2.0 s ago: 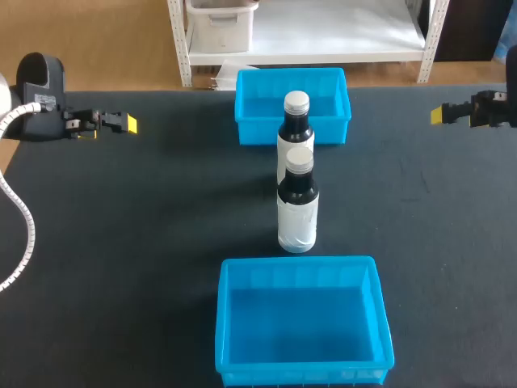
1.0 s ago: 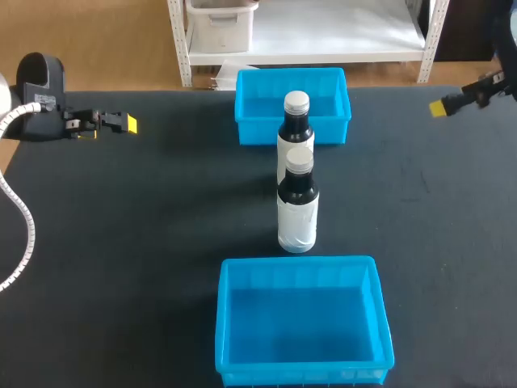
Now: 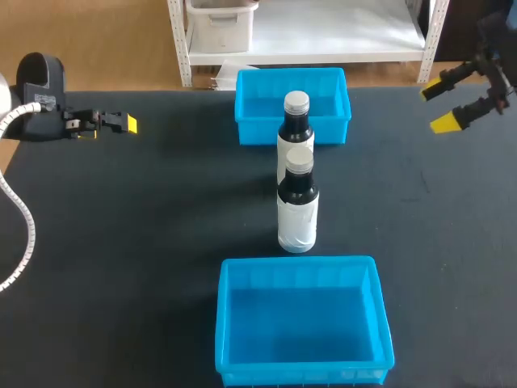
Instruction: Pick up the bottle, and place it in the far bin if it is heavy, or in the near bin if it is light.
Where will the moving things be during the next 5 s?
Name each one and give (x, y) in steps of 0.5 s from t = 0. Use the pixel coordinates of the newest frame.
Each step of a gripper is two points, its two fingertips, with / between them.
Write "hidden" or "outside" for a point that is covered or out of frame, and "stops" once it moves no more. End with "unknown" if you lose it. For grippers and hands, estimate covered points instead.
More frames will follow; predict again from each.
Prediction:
dark bottle with white label: (298, 203) (298, 203) (298, 203) (298, 203) (298, 203) (298, 203) (298, 203) (308, 193) (341, 175) (385, 155) (373, 170)
robot's right gripper: (431, 128)/(422, 98) (396, 161)/(389, 125) (350, 184)/(348, 144) (315, 190)/(310, 152) (299, 197)/(295, 159) (289, 200)/(286, 162) (287, 189)/(286, 171) (292, 182)/(291, 164) (334, 159)/(335, 141) (373, 138)/(375, 119) (362, 154)/(359, 131)

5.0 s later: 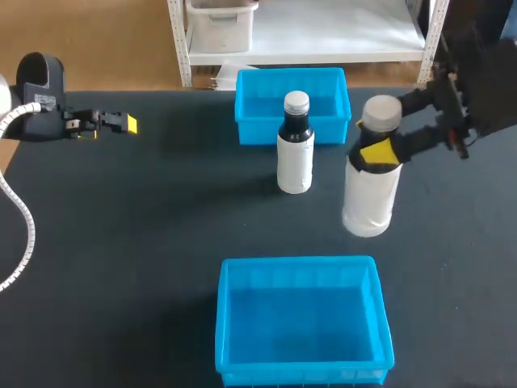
dark bottle with white label: (373, 170) (314, 204) (284, 239) (269, 265) (266, 279) (267, 283) stops
robot's right gripper: (362, 154)/(359, 131) (304, 191)/(294, 167) (269, 229)/(256, 207) (257, 259)/(241, 238) (261, 275)/(243, 257) (266, 279)/(239, 254) (312, 247)/(277, 212) (367, 175)/(354, 141) (355, 147)/(353, 115) (325, 132)/(324, 103) (300, 134)/(296, 105)

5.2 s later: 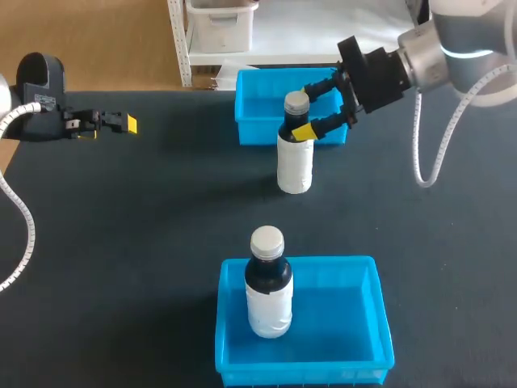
dark bottle with white label: (296, 145) (295, 146) (295, 147) (295, 147) (296, 148) (296, 148) (300, 144) (319, 126) (353, 113) (382, 84) (378, 51)
robot's right gripper: (295, 135)/(291, 106) (288, 134)/(285, 110) (284, 132)/(282, 119) (287, 139)/(284, 114) (291, 134)/(288, 116) (290, 131)/(288, 117) (294, 124)/(293, 111) (312, 104)/(311, 91) (345, 93)/(346, 79) (379, 65)/(382, 51) (373, 31)/(376, 16)

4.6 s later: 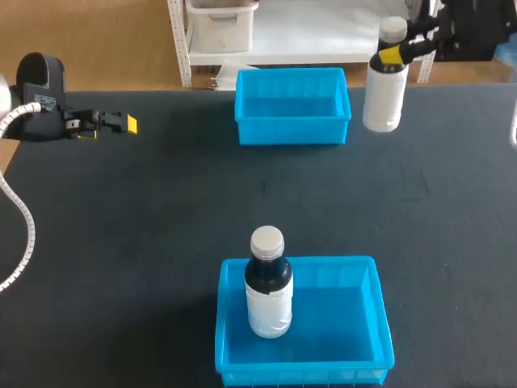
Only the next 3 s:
dark bottle with white label: (387, 78) (369, 48) (328, 39) (291, 44) (275, 60) (271, 72) (269, 77)
robot's right gripper: (381, 57)/(385, 43) (366, 25)/(370, 11) (319, 18)/(320, 4) (284, 26)/(285, 12) (268, 41)/(270, 28) (264, 53)/(267, 42) (261, 60)/(266, 49)

